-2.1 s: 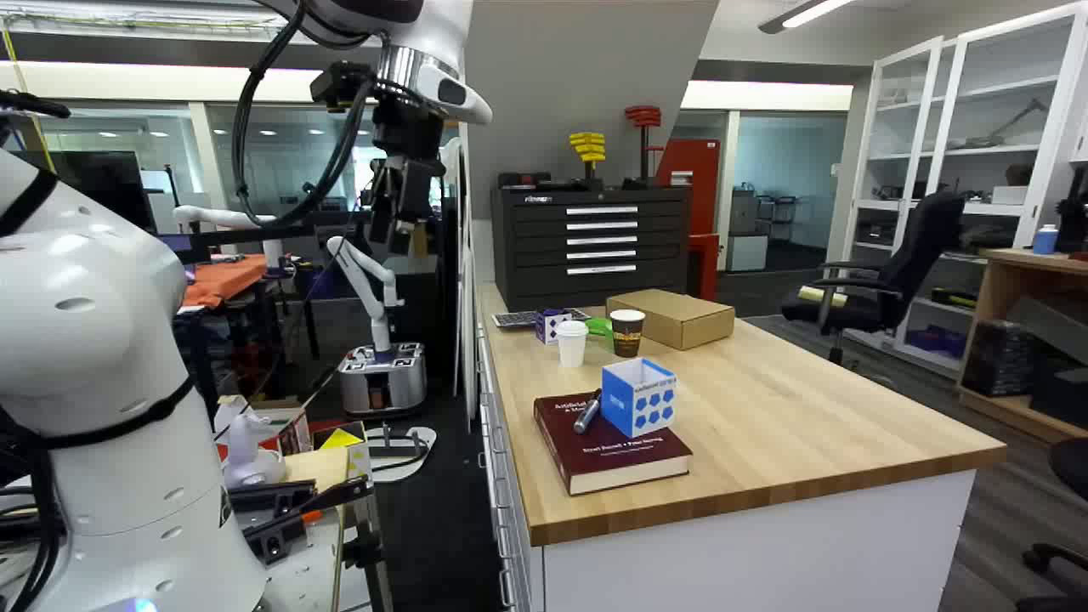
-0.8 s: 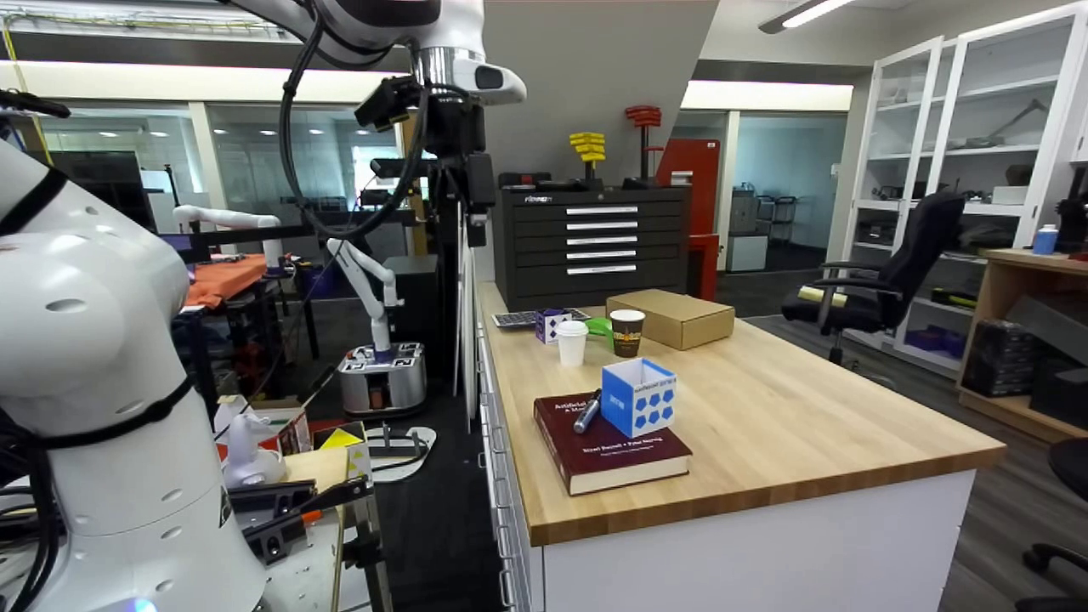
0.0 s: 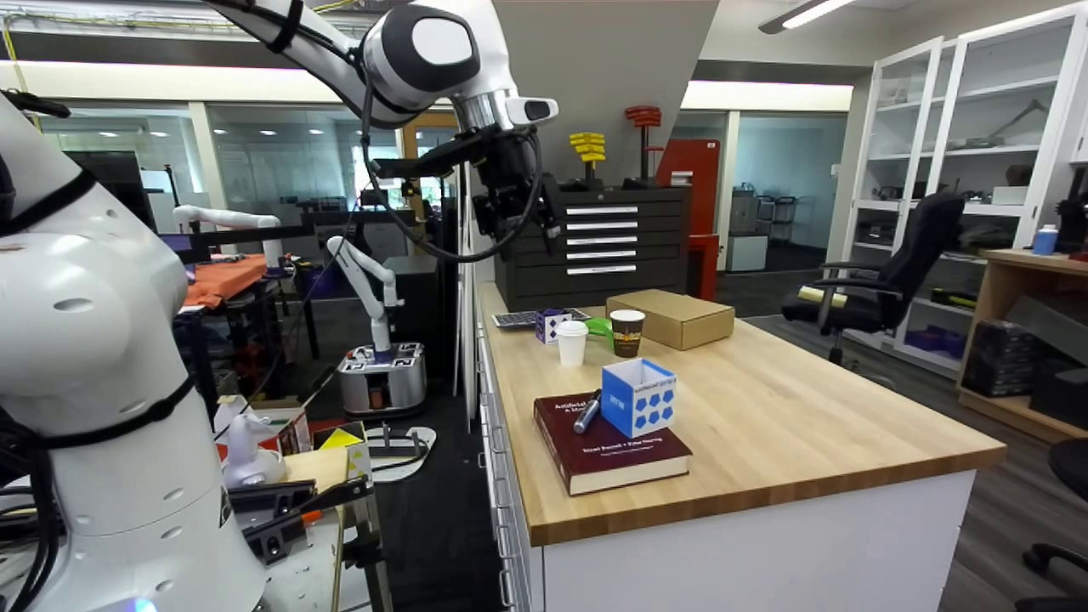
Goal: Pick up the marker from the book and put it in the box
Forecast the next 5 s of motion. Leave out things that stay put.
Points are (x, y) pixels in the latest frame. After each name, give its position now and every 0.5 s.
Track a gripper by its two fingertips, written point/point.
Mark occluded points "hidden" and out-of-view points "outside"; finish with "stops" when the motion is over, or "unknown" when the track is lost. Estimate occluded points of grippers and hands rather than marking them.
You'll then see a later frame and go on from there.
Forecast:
gripper: (554, 253)/(511, 259) (567, 264)/(520, 269) (569, 266)/(522, 272) (590, 293)/(543, 297) (601, 320)/(554, 321) (602, 353)/(554, 350) (594, 380)/(548, 373) (593, 388)/(547, 380) (580, 369)/(534, 365) (580, 350)/(535, 351) (593, 364)/(548, 366)

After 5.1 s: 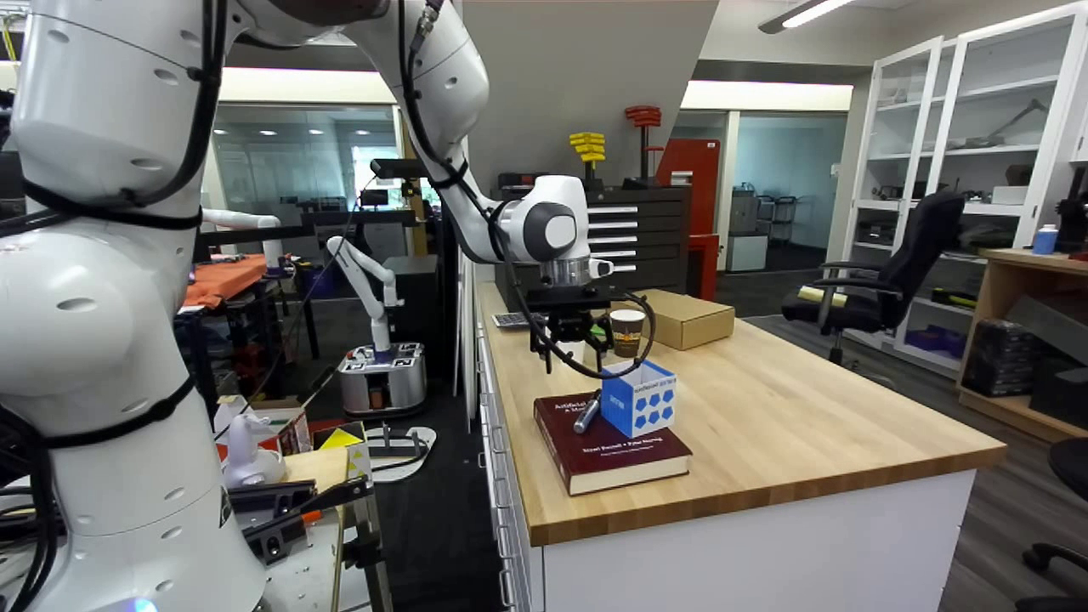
gripper: (598, 369)/(552, 371) (608, 381)/(562, 382) (610, 384)/(564, 384) (602, 379)/(557, 383) (596, 377)/(551, 382) (597, 392)/(552, 394) (602, 394)/(556, 397) (602, 398)/(556, 400) (601, 400)/(560, 402) (598, 407)/(562, 408) (591, 405)/(576, 406)

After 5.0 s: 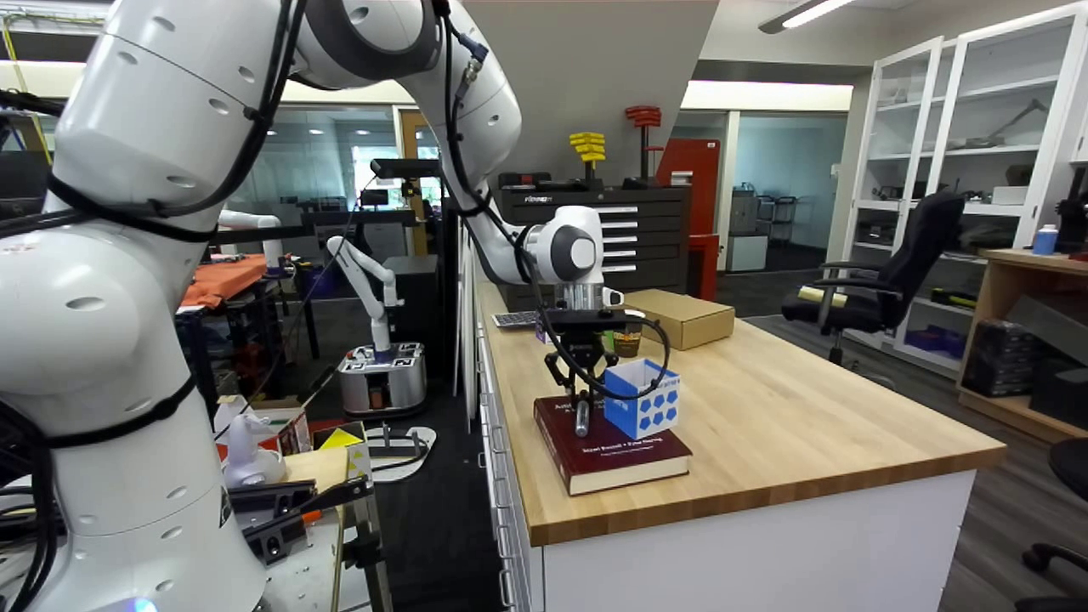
gray marker with black cap: (583, 415) (587, 400) (592, 386) (610, 363) (629, 341) (645, 325) (651, 336) (648, 342) (641, 345) (637, 354) (635, 363)
gripper: (591, 405)/(576, 406) (593, 405)/(579, 405) (601, 380)/(586, 380) (614, 342)/(599, 344) (636, 312)/(621, 313) (662, 312)/(647, 313) (667, 320)/(652, 320) (669, 321)/(655, 321) (661, 321)/(647, 319) (654, 325)/(641, 324) (651, 340)/(637, 338)

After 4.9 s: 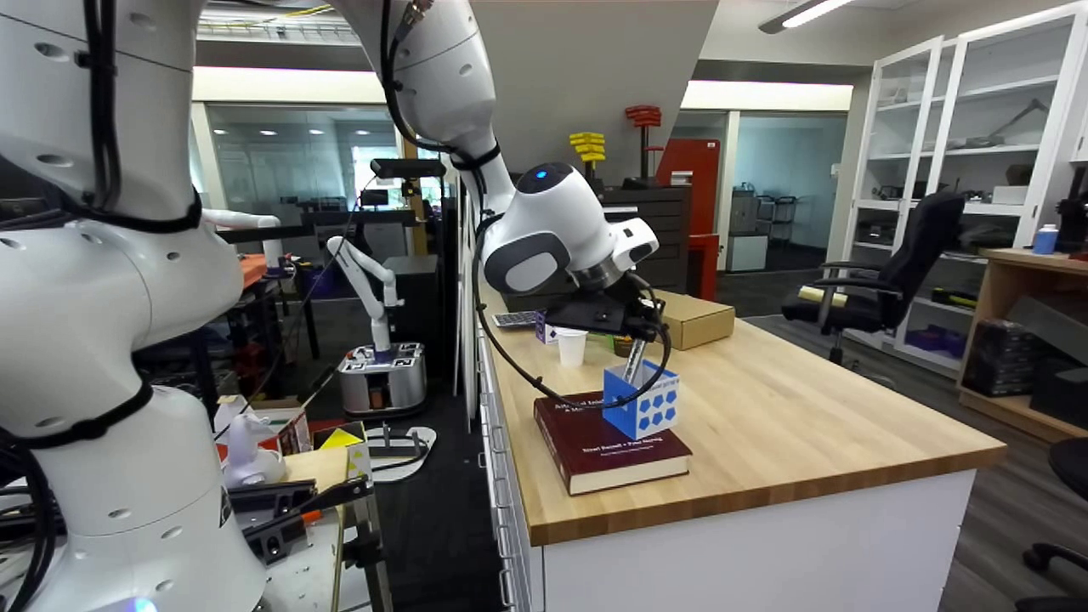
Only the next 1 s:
gripper: (651, 338)/(638, 336) (658, 347)/(625, 343) (658, 339)/(613, 335)

